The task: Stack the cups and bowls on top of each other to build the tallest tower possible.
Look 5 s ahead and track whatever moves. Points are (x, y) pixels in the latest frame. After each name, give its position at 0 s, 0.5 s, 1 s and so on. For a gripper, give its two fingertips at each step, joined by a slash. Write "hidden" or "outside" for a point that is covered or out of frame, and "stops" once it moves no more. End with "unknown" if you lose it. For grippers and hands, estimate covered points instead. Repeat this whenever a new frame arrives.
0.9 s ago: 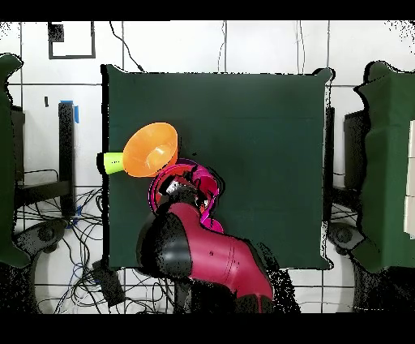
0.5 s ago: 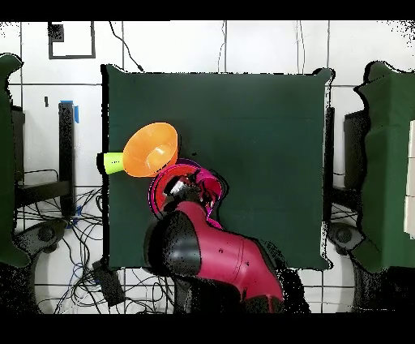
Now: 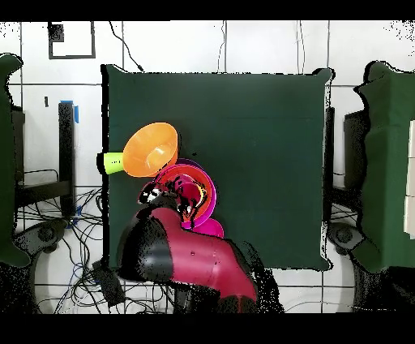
pink plastic cup: (187, 193) (171, 199) (163, 201) (169, 196) (171, 196) stops
gripper: (177, 182)/(177, 182) (145, 194)/(145, 194) (149, 193)/(149, 193) (159, 191)/(159, 191) (160, 190)/(160, 190) (162, 190)/(162, 190) (164, 190)/(164, 190) (163, 191)/(163, 191) (156, 189)/(169, 195) (154, 192)/(167, 197) (157, 192)/(170, 198)

